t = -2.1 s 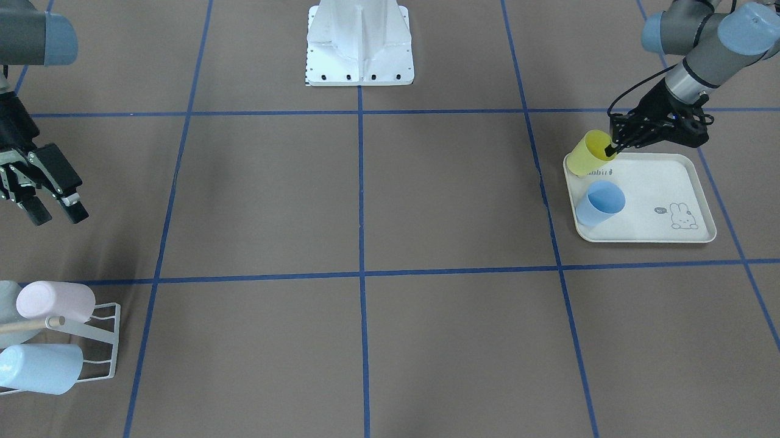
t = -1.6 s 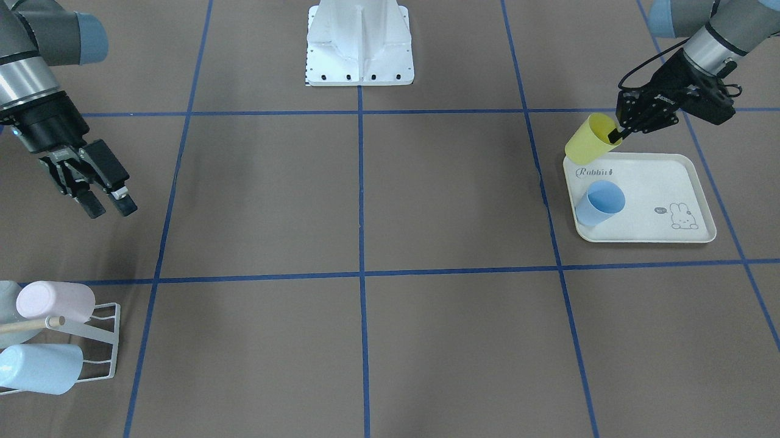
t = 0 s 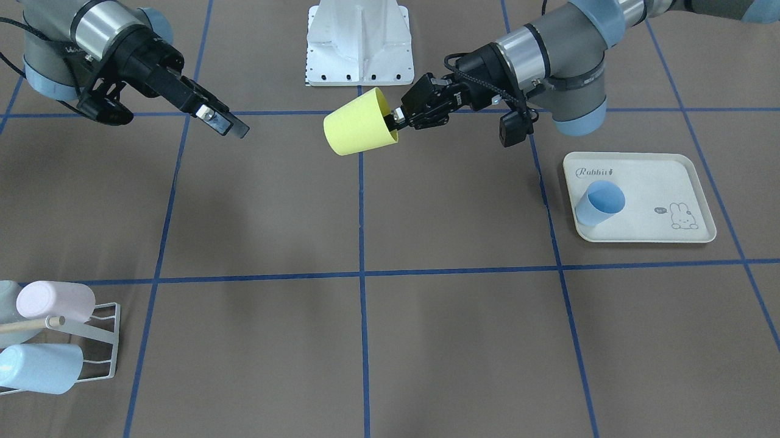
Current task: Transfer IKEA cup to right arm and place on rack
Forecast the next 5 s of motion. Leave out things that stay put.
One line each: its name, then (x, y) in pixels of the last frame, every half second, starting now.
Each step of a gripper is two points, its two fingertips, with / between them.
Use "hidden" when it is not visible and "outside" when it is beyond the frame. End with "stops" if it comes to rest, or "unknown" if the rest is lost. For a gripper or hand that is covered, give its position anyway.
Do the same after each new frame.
yellow cup: (361, 123) (339, 122) (320, 120) (311, 113) (302, 106) (293, 100) (286, 99) (279, 99) (271, 99) (176, 168) (80, 236)
robot's left gripper: (382, 129)/(382, 129) (359, 127)/(359, 127) (340, 126)/(339, 125) (329, 116)/(328, 115) (317, 107)/(317, 107) (314, 106)/(313, 106) (311, 104)/(311, 104) (310, 105)/(305, 97) (328, 119)/(318, 104) (343, 134)/(333, 119) (349, 146)/(338, 130)
robot's right gripper: (229, 132)/(243, 135) (251, 118)/(266, 122) (262, 113)/(277, 115) (263, 115)/(280, 117) (266, 114)/(283, 115) (266, 115)/(284, 116) (272, 119)/(285, 119) (272, 117)/(285, 117) (250, 121)/(263, 123) (164, 162)/(169, 172) (79, 231)/(59, 237)

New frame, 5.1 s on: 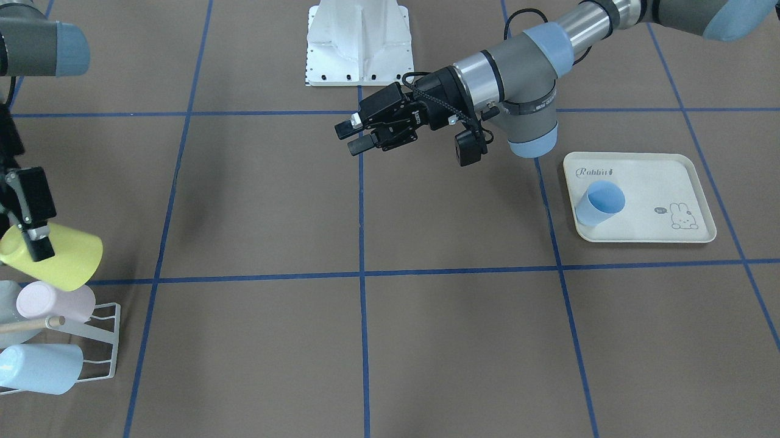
yellow cup: (55, 254) hidden hidden hidden hidden hidden hidden hidden hidden (1, 366) (4, 372)
robot's right gripper: (46, 256)/(18, 260) outside outside outside outside outside outside outside outside outside outside

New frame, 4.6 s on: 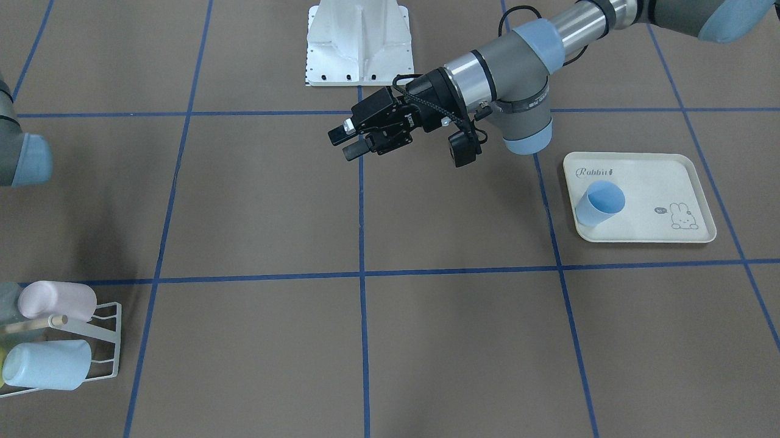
yellow cup: (1, 366) (4, 373) (8, 380) stops
robot's left gripper: (345, 154)/(332, 139) (344, 154)/(331, 138) (355, 164)/(341, 149) (419, 186)/(399, 169) (530, 196)/(504, 181) (614, 203)/(585, 193) (637, 208)/(607, 204) (641, 211)/(614, 208) (638, 209)/(612, 206) (626, 205)/(607, 203) (615, 203)/(614, 203)
robot's right gripper: outside outside outside (28, 305)/outside (51, 271)/(13, 270) (59, 264)/(21, 265) (62, 261)/(25, 262) (62, 261)/(25, 262) (63, 260)/(26, 261) (74, 245)/(41, 248) (90, 229)/(59, 233)

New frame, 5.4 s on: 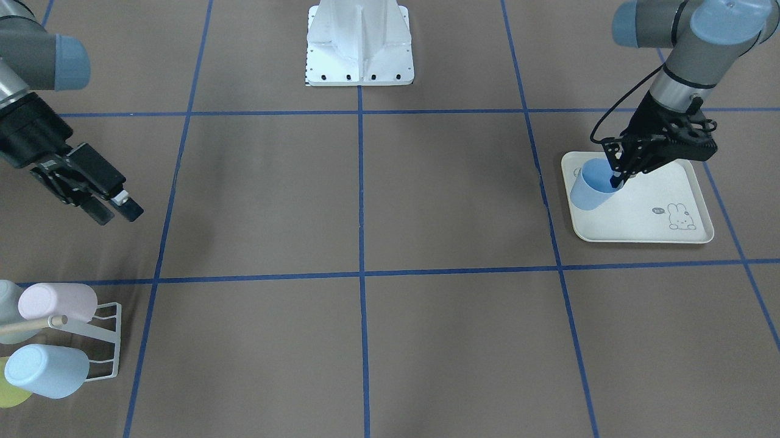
light blue cup: (595, 184) (508, 162) (429, 140) (368, 118) (323, 103) (315, 103) (307, 103) (304, 103) (302, 103) (290, 116) (276, 133)
robot's left gripper: (615, 186)/(614, 185) (553, 168)/(552, 168) (447, 145)/(446, 144) (374, 126)/(374, 126) (344, 111)/(344, 110) (336, 108)/(336, 107) (329, 111)/(329, 111) (324, 111)/(324, 111) (322, 112)/(322, 111) (323, 113)/(322, 112) (332, 119)/(324, 105)
robot's right gripper: (137, 217)/(109, 220) (226, 199)/(204, 198) (261, 178)/(261, 170) (267, 162)/(280, 152) (276, 145)/(291, 136) (279, 140)/(294, 131) (282, 136)/(296, 127) (281, 131)/(296, 122) stops

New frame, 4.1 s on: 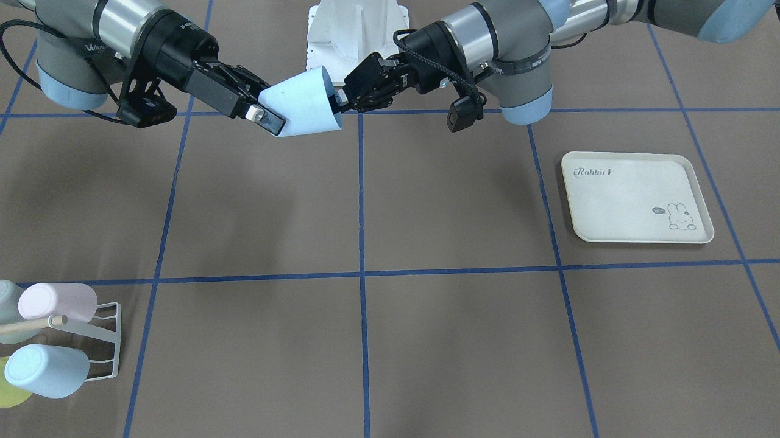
light blue cup: (301, 103) (286, 120) (272, 138) (242, 165) (118, 255) (49, 305) hidden hidden hidden hidden hidden
robot's left gripper: (322, 112)/(322, 112) (324, 114)/(322, 112) (340, 120)/(328, 100) (352, 126)/(341, 105) (367, 139)/(356, 118) (373, 146)/(360, 125) (374, 150)/(361, 130) stops
robot's right gripper: (280, 128)/(295, 120) (285, 128)/(296, 122) (281, 133)/(292, 129) (230, 180)/(236, 182) (118, 270)/(102, 270) outside outside outside outside outside outside

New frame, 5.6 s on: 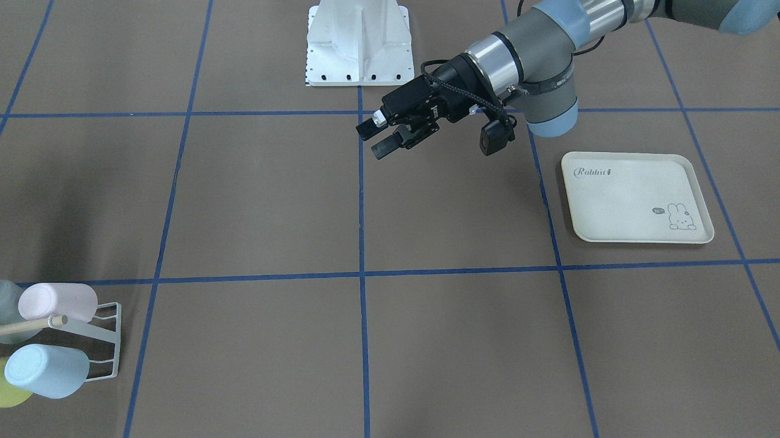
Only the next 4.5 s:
robot's left gripper: (374, 153)/(361, 134) (374, 153)/(361, 134) (410, 181)/(385, 160) (526, 211)/(487, 188) (757, 229)/(698, 208) outside outside outside outside outside

